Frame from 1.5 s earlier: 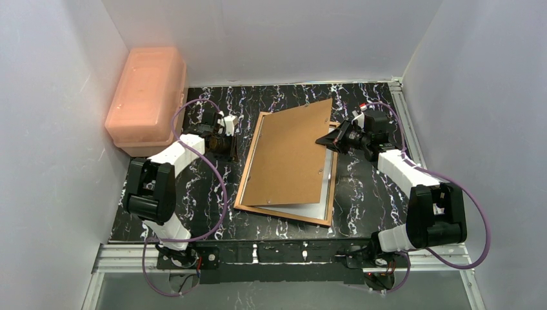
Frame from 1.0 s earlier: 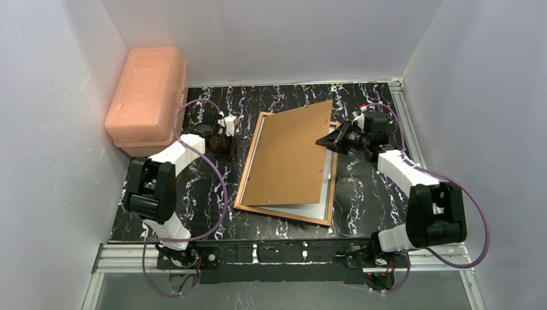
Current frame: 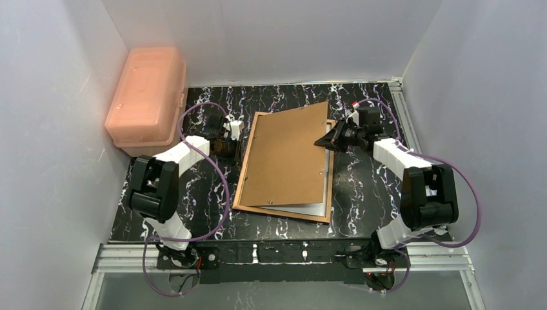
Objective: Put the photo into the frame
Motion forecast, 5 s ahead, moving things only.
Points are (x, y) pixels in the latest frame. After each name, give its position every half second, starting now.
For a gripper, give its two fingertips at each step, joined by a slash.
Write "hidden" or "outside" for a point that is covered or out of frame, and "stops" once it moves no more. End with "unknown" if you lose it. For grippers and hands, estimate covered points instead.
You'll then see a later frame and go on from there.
robot's left gripper: (240, 166)/(242, 166) (241, 166)/(242, 166) (240, 168)/(242, 168) (239, 167)/(240, 167) (230, 168)/(232, 168) (230, 180)/(232, 181) (236, 185)/(237, 185) (237, 181)/(238, 181) stops
robot's right gripper: (316, 144)/(316, 144) (311, 153)/(319, 157) (305, 148)/(324, 154) (307, 148)/(327, 153) (315, 159)/(334, 162) (312, 154)/(326, 157) (277, 163)/(277, 163) (249, 177)/(254, 177) (238, 179)/(249, 179) (236, 184)/(248, 183) (234, 186)/(246, 185)

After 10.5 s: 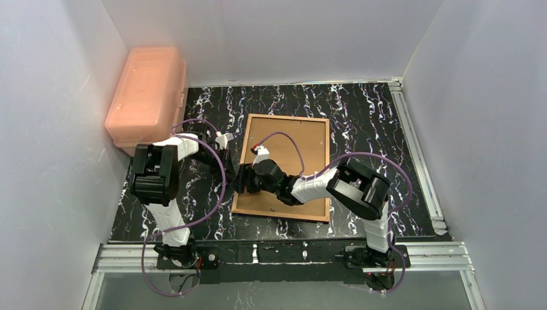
robot's left gripper: (238, 181)/(238, 180) (238, 180)/(238, 180) (238, 180)/(238, 180) (238, 180)/(238, 180) (239, 151)/(240, 150) (242, 153)/(243, 152) stops
robot's right gripper: (230, 184)/(243, 181) (230, 183)/(243, 181) (229, 183)/(242, 181) (235, 171)/(249, 168) (250, 135)/(263, 133) (245, 138)/(258, 137) (242, 136)/(255, 137) (240, 135)/(252, 136) (239, 134)/(250, 136) (243, 132)/(254, 134) (240, 136)/(251, 138)

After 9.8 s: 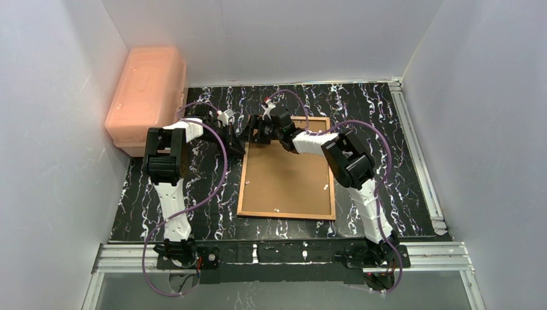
robot's right gripper: (237, 138)/(250, 139) (240, 139)/(253, 141) (241, 140)/(254, 141) (240, 140)/(253, 141) (239, 138)/(252, 139) (239, 138)/(251, 139) (239, 137)/(251, 139) (240, 136)/(252, 138) (250, 127)/(264, 129) (242, 136)/(257, 137) (242, 139)/(256, 141)

